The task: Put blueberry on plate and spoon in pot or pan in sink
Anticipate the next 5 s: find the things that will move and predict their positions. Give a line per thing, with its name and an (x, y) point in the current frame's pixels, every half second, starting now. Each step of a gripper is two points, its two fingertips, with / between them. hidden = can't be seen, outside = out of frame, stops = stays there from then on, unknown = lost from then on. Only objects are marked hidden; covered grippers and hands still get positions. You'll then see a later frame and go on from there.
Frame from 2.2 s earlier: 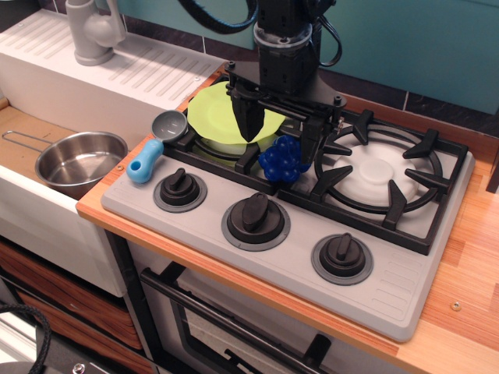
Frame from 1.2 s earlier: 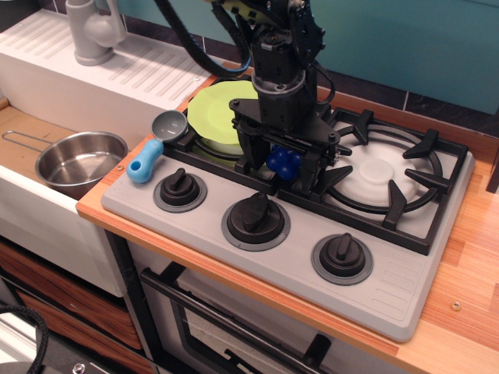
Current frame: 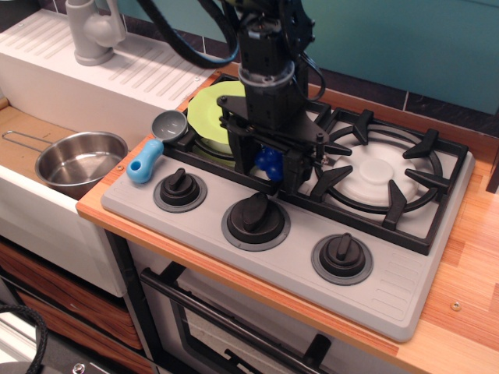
blue toy blueberry cluster: (273, 157) (260, 128) (248, 99) (237, 88) (228, 90) (241, 95) stops
black robot gripper: (244, 173)/(290, 193) (234, 143)/(277, 163) (224, 113)/(263, 132) (210, 96)/(250, 115) (194, 90)/(236, 108) (225, 84)/(269, 104) (220, 76)/(266, 96) (201, 79)/(246, 101) (178, 89)/(223, 113) (155, 98)/(200, 126) (136, 107)/(180, 134)

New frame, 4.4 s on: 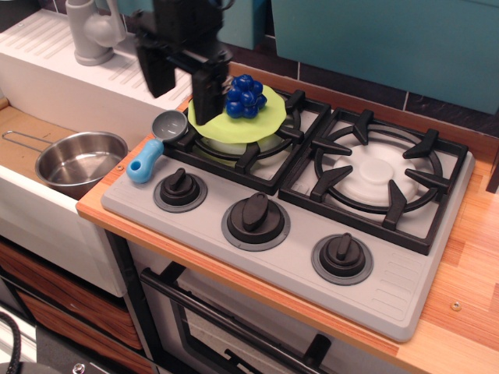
gray spoon with blue handle: (157, 146) (157, 146) (157, 146) (157, 146) (157, 146) (157, 146) (157, 146) (154, 146) (143, 155) (133, 147) (117, 131)
black robot gripper: (159, 97)/(204, 124) (140, 105)/(184, 132) (120, 114)/(165, 141) (117, 140)/(162, 167) (114, 158)/(158, 183) (113, 164)/(156, 188) (111, 167)/(152, 191) (123, 164)/(151, 181) (116, 170)/(139, 186) (105, 162)/(128, 178) (91, 146)/(112, 160)

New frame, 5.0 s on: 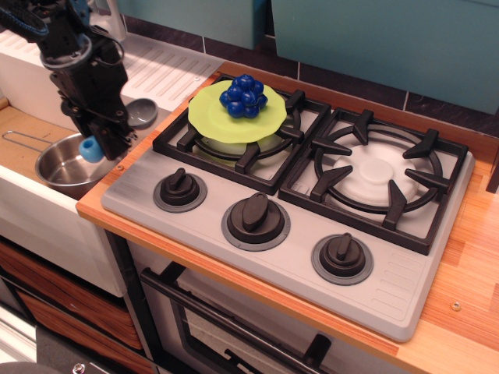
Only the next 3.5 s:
gray spoon with blue handle: (117, 131) (99, 128) (95, 129) (96, 140) (96, 146) (88, 145) stops
black robot gripper: (91, 146)/(112, 160) (75, 141)/(95, 155) (73, 142)/(90, 156) (71, 141)/(89, 154) (66, 141)/(89, 158) (58, 117)/(90, 142) (61, 86)/(95, 113) (58, 75)/(93, 102)

